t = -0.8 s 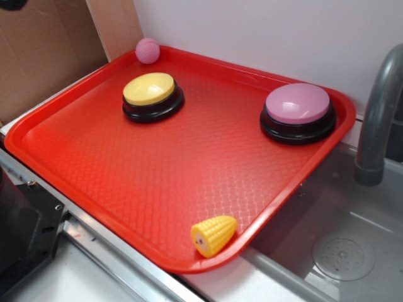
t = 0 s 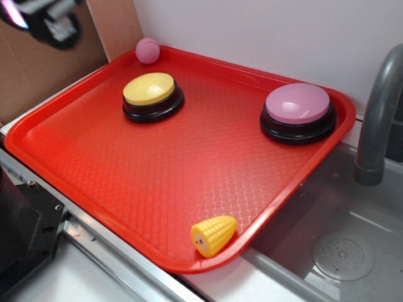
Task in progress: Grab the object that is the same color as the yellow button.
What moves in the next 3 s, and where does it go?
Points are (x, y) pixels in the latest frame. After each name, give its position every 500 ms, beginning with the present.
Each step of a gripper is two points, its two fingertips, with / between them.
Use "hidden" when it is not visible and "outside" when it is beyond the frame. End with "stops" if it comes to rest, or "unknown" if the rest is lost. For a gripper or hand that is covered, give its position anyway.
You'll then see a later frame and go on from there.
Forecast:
yellow toy corn piece: (213, 235) (213, 235) (213, 235) (208, 225) (184, 176) (159, 126) (144, 96)
robot's right gripper: (43, 32)/(73, 46) (130, 115)/(168, 136) (180, 201)/(224, 222) (195, 240)/(240, 259) (199, 240)/(234, 255) (172, 168)/(203, 183) (107, 79)/(134, 92)

